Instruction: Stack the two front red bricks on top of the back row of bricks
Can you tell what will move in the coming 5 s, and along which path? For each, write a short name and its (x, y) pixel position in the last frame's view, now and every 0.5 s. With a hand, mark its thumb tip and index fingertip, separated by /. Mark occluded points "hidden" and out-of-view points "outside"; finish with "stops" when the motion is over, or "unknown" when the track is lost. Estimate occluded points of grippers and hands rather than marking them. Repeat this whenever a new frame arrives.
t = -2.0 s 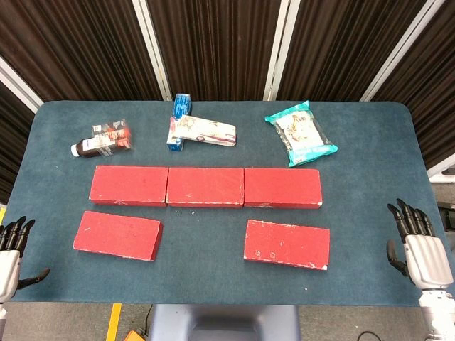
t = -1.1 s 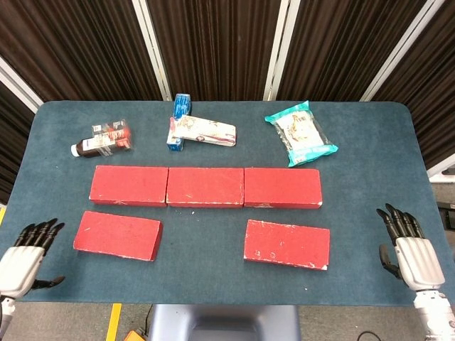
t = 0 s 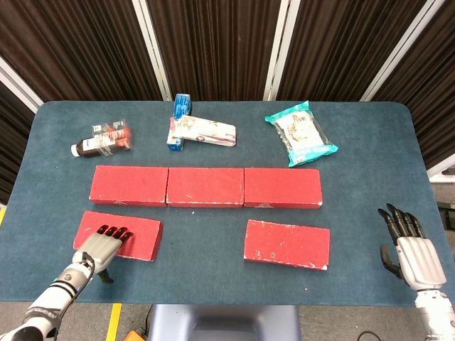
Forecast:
smooth red brick: (118, 236) (118, 236) (118, 236) (118, 236) (118, 236) (118, 236) (118, 236) (118, 236) (117, 236) (114, 235) (97, 224)
left robot hand: (112, 281)/(132, 234) (122, 271)/(140, 225) (123, 262)/(139, 216) (120, 258)/(133, 213) (118, 258)/(131, 213) (116, 257)/(129, 212) (112, 256)/(126, 212) (113, 258)/(124, 213) (112, 256)/(124, 212) (109, 256)/(120, 212) (92, 249)/(102, 200)

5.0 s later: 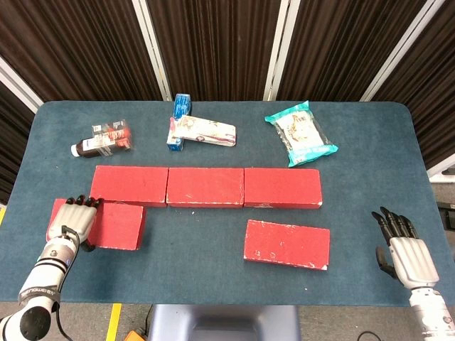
smooth red brick: (97, 224) (120, 200) (163, 188) (169, 186) (174, 184) (176, 181) (170, 180) (165, 182) stops
left robot hand: (92, 249)/(102, 200) (119, 222)/(126, 175) (169, 207)/(168, 164) (175, 204)/(174, 161) (180, 203)/(178, 160) (182, 201)/(180, 157) (177, 199)/(173, 156) (172, 201)/(168, 158) stops
right robot hand: (378, 248)/(373, 212) (381, 246)/(375, 210) (381, 246)/(375, 210) (383, 244)/(377, 209) (394, 240)/(392, 204) (399, 238)/(398, 201) (397, 239)/(396, 202) (395, 239)/(393, 203) (394, 240)/(392, 204) stops

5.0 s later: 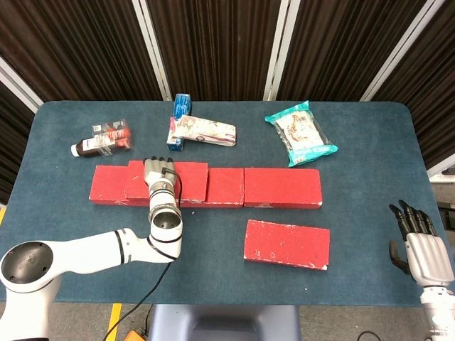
left robot hand: (173, 201)/(171, 158) (173, 202)/(170, 159) (173, 202)/(168, 159) (173, 202)/(168, 159) (173, 202)/(168, 158) (173, 202)/(168, 158) (176, 203)/(168, 157) (180, 203)/(169, 157) (183, 202)/(173, 156) (152, 190)/(153, 136) (84, 219)/(75, 166)
right robot hand: (392, 242)/(390, 205) (392, 242)/(390, 205) (393, 242)/(391, 205) (393, 242)/(391, 205) (393, 242)/(391, 206) (393, 242)/(391, 206) (393, 242)/(390, 206) (392, 243)/(389, 207) (391, 243)/(389, 207) (390, 244)/(387, 208) (383, 248)/(380, 210)

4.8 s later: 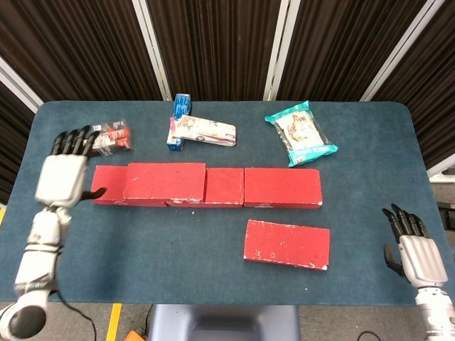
left robot hand: (105, 190)/(98, 132) (52, 264)/(41, 217) (52, 264)/(40, 217) (52, 264)/(39, 217) (49, 264)/(35, 217) (47, 264)/(32, 217) stops
right robot hand: (387, 246)/(382, 209) (378, 251)/(376, 211) (343, 263)/(332, 217) (314, 272)/(295, 222) (310, 270)/(292, 221) (306, 268)/(290, 219) (300, 268)/(284, 219) (293, 270)/(278, 221) (291, 267)/(278, 219) (287, 267)/(274, 219) (286, 267)/(272, 218)

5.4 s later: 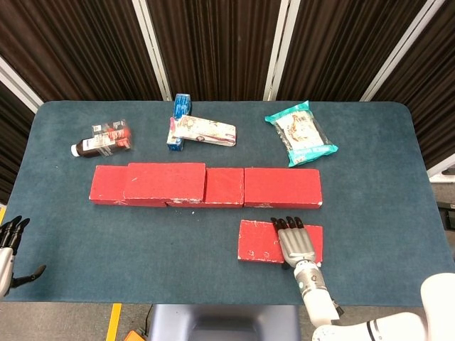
chipped red brick: (281, 243) (278, 240) (275, 205) (263, 186) (251, 186) (250, 184) (248, 182) (247, 183) (243, 183) stops
right robot hand: (284, 266)/(272, 218) (282, 265)/(270, 217) (279, 228)/(268, 182) (266, 207)/(256, 163) (256, 206)/(244, 164) (255, 205)/(243, 162) (255, 203)/(238, 161) (253, 203)/(238, 161) (248, 203)/(235, 161) stops

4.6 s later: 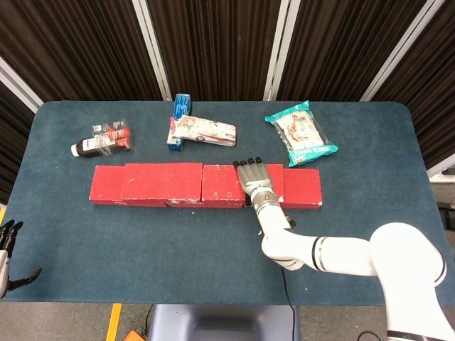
right robot hand: (247, 205)/(234, 162) (249, 204)/(236, 160) (248, 204)/(236, 160) (247, 204)/(235, 161) (245, 204)/(233, 160) (266, 193)/(254, 145) (295, 185)/(284, 136) (294, 189)/(282, 143) (288, 190)/(276, 145) (284, 190)/(272, 145) (288, 198)/(273, 149)

